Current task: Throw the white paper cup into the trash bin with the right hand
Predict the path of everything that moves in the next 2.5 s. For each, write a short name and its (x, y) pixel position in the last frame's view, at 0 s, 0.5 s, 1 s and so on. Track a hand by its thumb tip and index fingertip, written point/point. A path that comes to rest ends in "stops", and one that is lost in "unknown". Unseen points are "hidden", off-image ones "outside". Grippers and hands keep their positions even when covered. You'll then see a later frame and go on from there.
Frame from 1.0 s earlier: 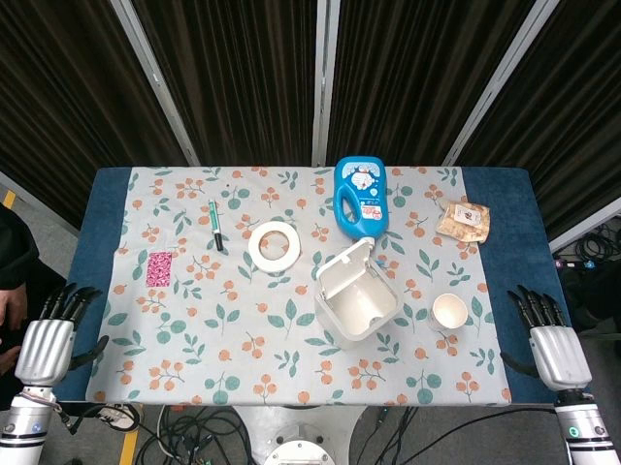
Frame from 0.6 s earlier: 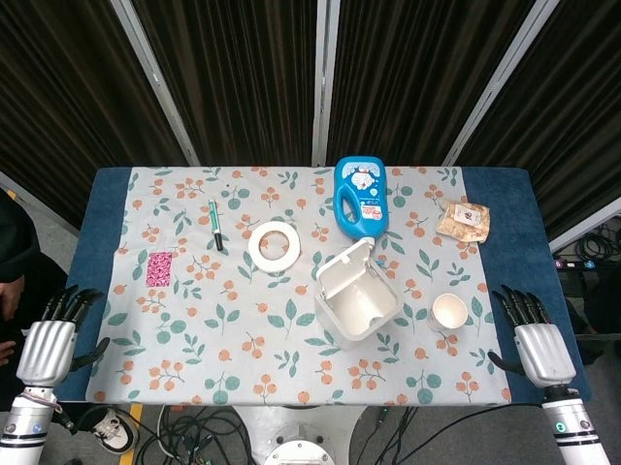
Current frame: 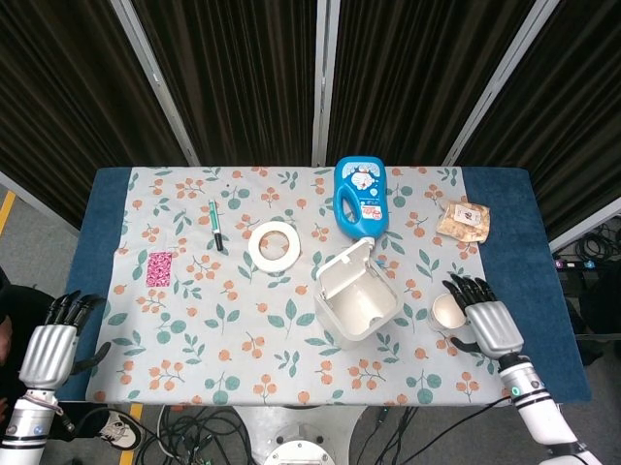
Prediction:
white paper cup: (447, 312) (445, 310) (452, 308) (448, 290) (394, 294) (361, 314)
right robot hand: (452, 339)/(443, 282) (447, 328)/(437, 283) (453, 319)/(448, 291) (450, 304)/(444, 275) (411, 305)/(399, 268) (418, 308)/(409, 248)
human hand on the left: (6, 399)/(7, 407) (17, 370)/(20, 385) (21, 348)/(24, 355) (17, 383)/(17, 394) (24, 383)/(20, 403) (24, 355)/(21, 372)
human hand on the right: outside (1, 322)/(6, 335) (3, 303)/(10, 313) (6, 332)/(12, 335) (19, 313)/(32, 310) (31, 261)/(37, 261)

